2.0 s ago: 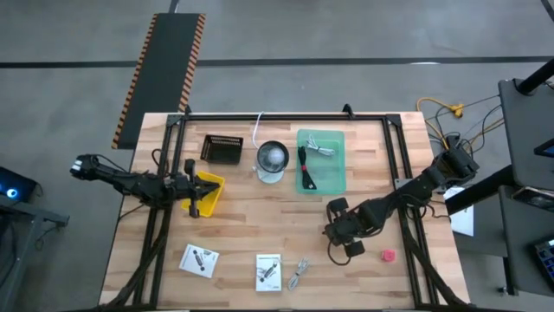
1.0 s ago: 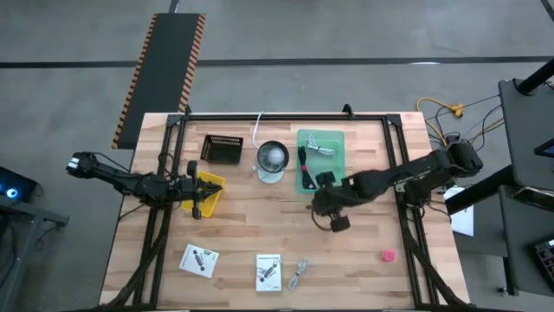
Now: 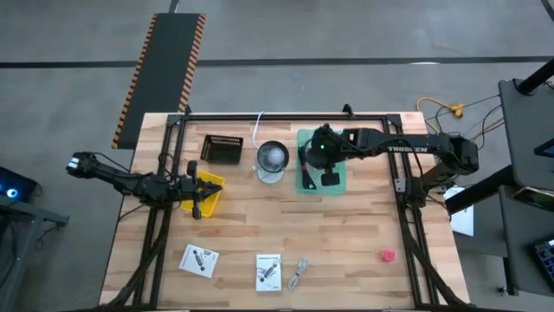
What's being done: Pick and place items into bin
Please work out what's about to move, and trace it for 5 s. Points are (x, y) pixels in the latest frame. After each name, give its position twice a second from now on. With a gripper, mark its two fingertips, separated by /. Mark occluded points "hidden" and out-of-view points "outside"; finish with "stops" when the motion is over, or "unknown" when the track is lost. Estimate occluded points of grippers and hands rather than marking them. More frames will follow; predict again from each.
robot's right gripper: (314, 161)/(314, 161) (317, 146)/(317, 145) (319, 154)/(319, 154) (316, 157)/(316, 157) (313, 159)/(313, 158) (318, 159)/(318, 158) (318, 160)/(319, 158) (316, 157)/(319, 151) (311, 159)/(313, 153) (306, 183)/(306, 176) (311, 216)/(307, 203)

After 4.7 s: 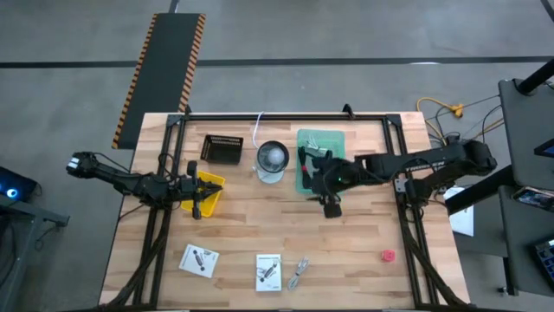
gray coiled cable: (298, 274) (298, 274) (298, 274) (298, 274) (298, 274) (298, 274) (298, 274) (300, 274) (303, 271) (306, 263) (310, 254)
robot's right gripper: (307, 199)/(305, 190) (315, 228)/(308, 216) (314, 248)/(307, 236) (310, 258)/(302, 248) (307, 268)/(299, 258) (306, 269)/(297, 259) (306, 269)/(299, 261) (307, 268)/(304, 265) (311, 264)/(310, 262) (313, 257)/(312, 255) (317, 249)/(316, 247)

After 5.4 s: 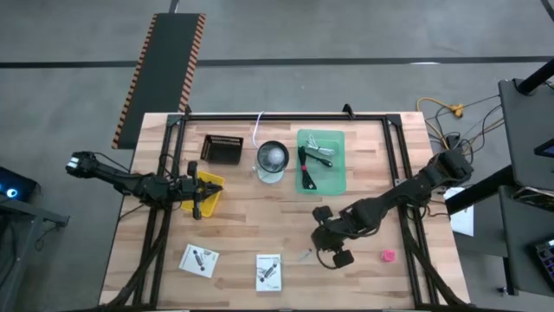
gray coiled cable: (313, 248) (317, 237) (317, 223) (315, 206) (313, 185) (313, 166) (314, 159) (316, 156) (322, 150) stops
robot's right gripper: (321, 244)/(320, 242) (327, 232)/(326, 230) (326, 217)/(325, 215) (323, 201)/(322, 199) (322, 184)/(322, 182) (320, 170)/(320, 168) (320, 165)/(321, 163) (323, 163)/(324, 162) (328, 152)/(330, 151) (331, 147)/(333, 146) (330, 147)/(333, 145)

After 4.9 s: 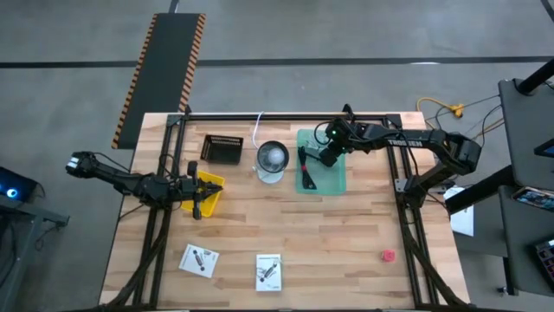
robot's right gripper: (331, 147)/(333, 145) (323, 150)/(328, 146) (326, 182)/(327, 176) (358, 239)/(356, 230) (363, 254)/(361, 243) (355, 254)/(355, 242) (376, 252)/(384, 239) (387, 250)/(399, 241) (388, 255)/(397, 243) (385, 260)/(388, 245) (388, 262)/(390, 246)

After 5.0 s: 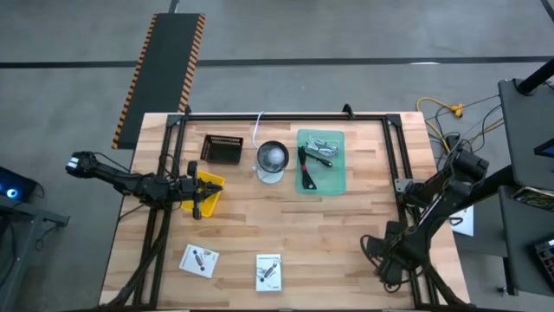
pink charger cube: hidden hidden hidden hidden hidden (342, 259) (325, 257) (311, 246) (302, 234) (297, 229) (296, 225)
robot's right gripper: (388, 262)/(390, 246) (388, 261)/(389, 248) (388, 259)/(389, 250) (383, 256)/(384, 247) (360, 258)/(360, 249) (341, 262)/(340, 253) (328, 262)/(325, 254) (311, 248)/(309, 240) (299, 234)/(297, 225) (298, 233)/(297, 224) (296, 228)/(295, 219)

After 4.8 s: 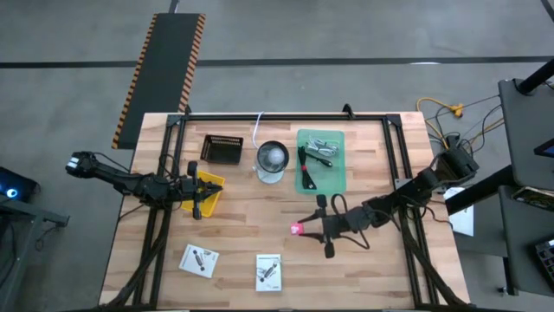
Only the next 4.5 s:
pink charger cube: (297, 229) (293, 220) (292, 216) (291, 214) (290, 213) stops
robot's left gripper: (222, 189)/(222, 189) (222, 185)/(222, 187) (227, 183)/(228, 198) (246, 190)/(247, 206) (273, 202)/(273, 219) (285, 205)/(285, 222) (288, 203)/(288, 220) (288, 206)/(288, 217) stops
robot's right gripper: (298, 233)/(296, 224) (294, 224)/(294, 215) (293, 220)/(293, 211) (292, 218)/(292, 209) (291, 218)/(291, 209) (291, 218)/(291, 209) (291, 218)/(291, 209) (291, 218)/(291, 209) (291, 219)/(291, 208) (293, 215)/(293, 200)

